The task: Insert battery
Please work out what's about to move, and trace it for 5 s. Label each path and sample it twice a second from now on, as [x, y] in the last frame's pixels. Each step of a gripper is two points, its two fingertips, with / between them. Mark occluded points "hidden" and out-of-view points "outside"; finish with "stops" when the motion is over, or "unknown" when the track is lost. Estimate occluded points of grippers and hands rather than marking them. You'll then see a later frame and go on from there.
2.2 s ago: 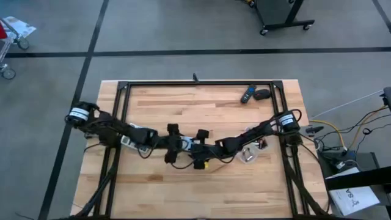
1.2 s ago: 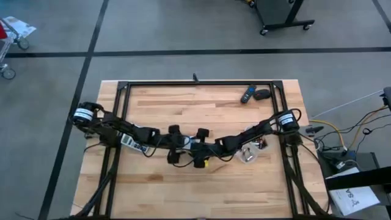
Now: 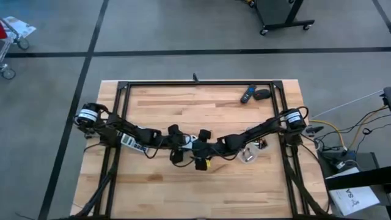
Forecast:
right gripper: [192, 142]/[192, 145] [191, 141]/[190, 144] [190, 141]/[190, 144] [190, 141]/[189, 144] [191, 141]/[191, 144] [192, 141]/[191, 144] [193, 140]/[193, 143] [195, 138]/[195, 141] [189, 141]/[189, 143] [190, 133]/[190, 135] [190, 129]/[190, 131]

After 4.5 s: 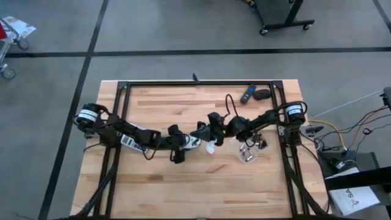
right gripper: [190, 133]/[190, 135] [190, 129]/[190, 131] [199, 125]/[199, 126] [222, 130]/[222, 132] [229, 123]/[231, 125] [233, 127]/[232, 133] [246, 130]/[245, 136] [250, 131]/[248, 137] [250, 130]/[249, 136] [247, 129]/[246, 133] [246, 128]/[245, 132]

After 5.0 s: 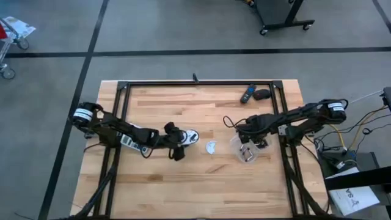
white computer mouse: [189, 137] [192, 133] [194, 130] [194, 127] [194, 124] [189, 124] [191, 122] stops
left gripper: [185, 131]/[189, 145] [187, 128]/[193, 141] [188, 125]/[197, 137] [188, 123]/[197, 134] [188, 120]/[197, 131] [183, 120]/[192, 131] [185, 118]/[193, 128] stops
right gripper: [246, 128]/[245, 132] [227, 124]/[227, 127] [208, 119]/[209, 123] [202, 118]/[203, 122] [199, 119]/[200, 123] [240, 124]/[241, 129] [252, 129]/[251, 135] [251, 130]/[250, 136] stops

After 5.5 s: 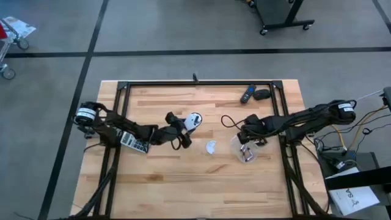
AA battery: hidden hidden [212, 113] [201, 113] [198, 113] [195, 115] [195, 117] [197, 121] [199, 125] stops
left gripper: [186, 119]/[195, 129] [189, 118]/[199, 128] [191, 116]/[201, 126] [190, 113]/[200, 123] [187, 112]/[198, 122] [184, 115]/[195, 124] [184, 118]/[195, 126] [186, 123]/[197, 130] [188, 127]/[199, 133] stops
right gripper: [247, 130]/[247, 133] [228, 120]/[228, 123] [210, 112]/[211, 115] [198, 111]/[199, 114] [195, 111]/[196, 114] [193, 113]/[194, 116] [193, 115]/[193, 118] [195, 119]/[195, 122] [198, 123]/[198, 126] [199, 124]/[199, 127] [200, 125]/[200, 128]

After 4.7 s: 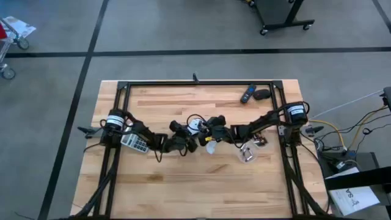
white computer mouse: [195, 128] [196, 128] [196, 129] [196, 129] [196, 130] [195, 130] [193, 131] [193, 132] [192, 132] [192, 134] [190, 137]
AA battery: [200, 126] [201, 127] [201, 128] [201, 127] [201, 127] [200, 129] [198, 130] [198, 130] [197, 131] [197, 133] [195, 137]
left gripper: [188, 126]/[199, 134] [189, 126]/[199, 135] [189, 126]/[199, 135] [189, 126]/[199, 136] [189, 126]/[199, 136] [189, 126]/[198, 137] [187, 127]/[196, 138] [187, 127]/[195, 139] [186, 128]/[195, 139] [186, 129]/[194, 141] [186, 131]/[191, 145]
right gripper: [200, 124]/[200, 127] [201, 125]/[200, 128] [202, 126]/[201, 129] [201, 125]/[201, 128] [203, 123]/[203, 126] [207, 128]/[206, 132] [207, 140]/[205, 146] [207, 143]/[204, 150] [209, 144]/[206, 151] stops

